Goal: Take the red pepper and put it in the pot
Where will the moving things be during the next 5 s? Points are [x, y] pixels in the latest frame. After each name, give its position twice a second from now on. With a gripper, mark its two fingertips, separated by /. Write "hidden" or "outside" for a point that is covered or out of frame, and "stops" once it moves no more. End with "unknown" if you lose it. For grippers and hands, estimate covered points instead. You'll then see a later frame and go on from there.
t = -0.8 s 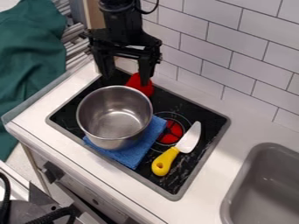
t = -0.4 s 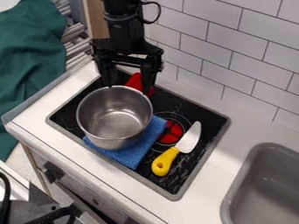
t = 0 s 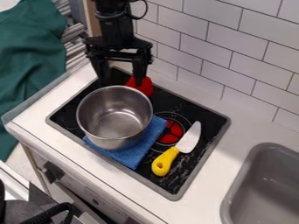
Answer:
red pepper: [139, 87] [139, 87] [139, 87] [136, 86] [135, 86] [136, 86] [134, 85] [133, 84] [123, 78] [111, 71] [103, 78]
black robot gripper: [104, 81]/[139, 87] [126, 75]/[155, 82] [132, 79]/[159, 88] [131, 76]/[157, 84] [130, 72]/[156, 80] [125, 74]/[150, 82] [121, 78]/[146, 86] [120, 80]/[144, 87] [111, 73]/[136, 80] [100, 65]/[125, 71] [90, 66]/[117, 72]

